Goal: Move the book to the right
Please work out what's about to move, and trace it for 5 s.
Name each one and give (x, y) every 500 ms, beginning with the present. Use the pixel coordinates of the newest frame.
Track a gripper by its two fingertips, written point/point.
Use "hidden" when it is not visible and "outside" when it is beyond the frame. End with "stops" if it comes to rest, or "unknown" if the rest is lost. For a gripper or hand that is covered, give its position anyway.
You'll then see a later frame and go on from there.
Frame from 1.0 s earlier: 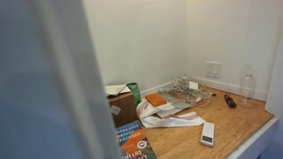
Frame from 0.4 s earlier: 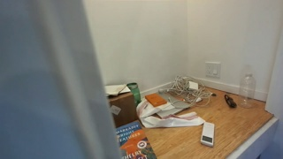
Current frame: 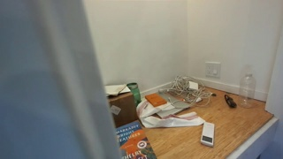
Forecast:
gripper: outside outside/(269, 29) (212, 40)/(198, 48) (213, 40)/(199, 48) (186, 55)/(182, 60) (159, 80)/(159, 86) (138, 103)/(139, 107) (128, 111)/(128, 112) (128, 114)/(128, 114) (127, 130)/(127, 130) (121, 137)/(121, 137)

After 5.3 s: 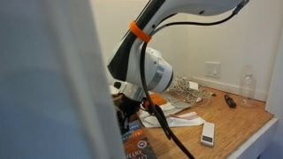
colorful hardcover book: (133, 145) (133, 145) (133, 145) (134, 144) (142, 142) (148, 139) (155, 136) (159, 134) stops
white cloth with red stripes: (165, 116) (165, 116) (165, 116) (165, 116) (166, 115) (168, 114) (171, 113) (173, 112) stops
gripper: (114, 140)/(114, 140) (109, 145)/(109, 145) (106, 149)/(106, 149) (107, 152)/(107, 152) (115, 154)/(115, 154) (128, 148)/(128, 149) (136, 142)/(136, 143) (140, 138)/(140, 139) (132, 126)/(132, 127) (150, 99)/(149, 103) (179, 83)/(174, 87)

